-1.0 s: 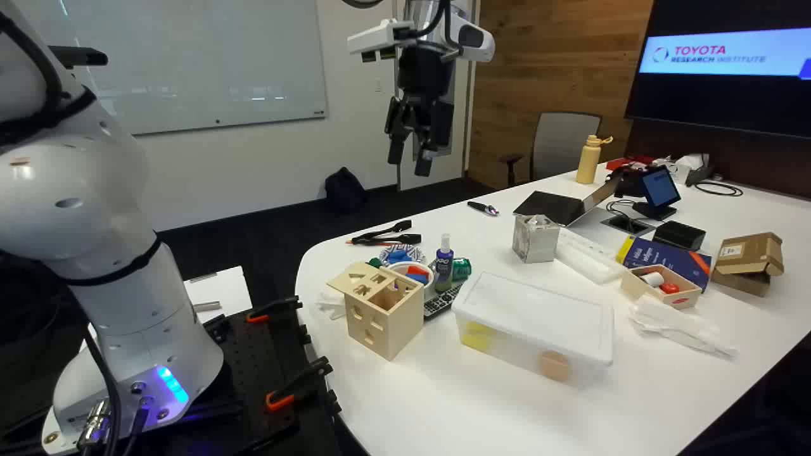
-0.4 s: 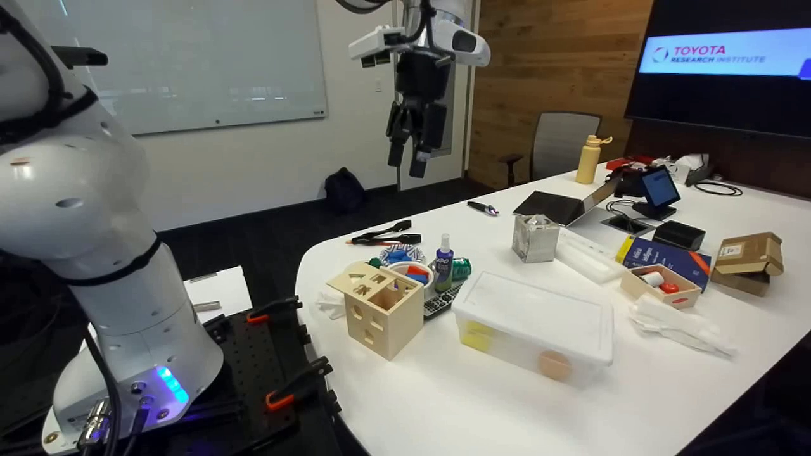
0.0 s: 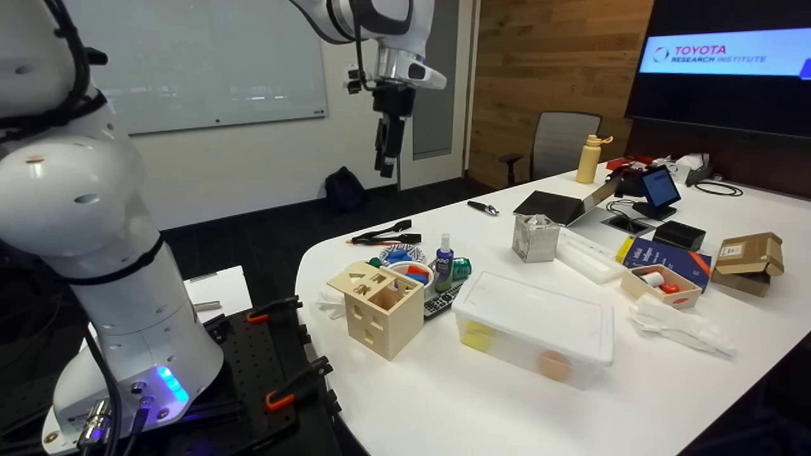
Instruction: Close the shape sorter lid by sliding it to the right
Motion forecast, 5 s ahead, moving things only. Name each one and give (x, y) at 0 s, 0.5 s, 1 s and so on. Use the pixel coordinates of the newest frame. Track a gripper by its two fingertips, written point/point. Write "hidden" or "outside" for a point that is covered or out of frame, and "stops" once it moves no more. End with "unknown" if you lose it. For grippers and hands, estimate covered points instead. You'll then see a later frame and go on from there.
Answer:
wooden shape sorter lid: (361, 280) (361, 280) (361, 280) (361, 280) (361, 280) (361, 280) (361, 280) (370, 284) (374, 286) (381, 289) (386, 291)
gripper: (388, 178)/(380, 171) (354, 202)/(360, 195) (326, 233)/(344, 226) (326, 262)/(346, 254) (329, 277)/(349, 268) (321, 276)/(343, 267) (330, 278)/(352, 270) (335, 279)/(358, 272) (337, 281)/(360, 275) (342, 284)/(366, 278) (346, 287)/(371, 281)

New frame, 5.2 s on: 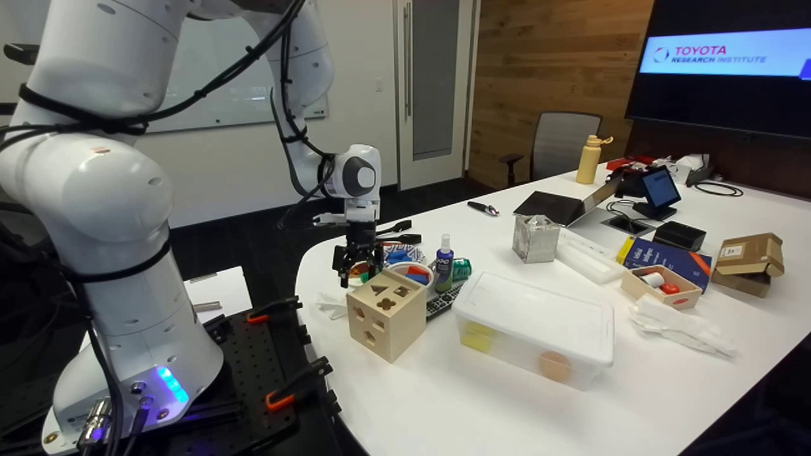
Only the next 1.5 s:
gripper: (347, 287)/(371, 281) (348, 272)/(372, 265) (361, 252)/(383, 245) (385, 249)/(399, 239)

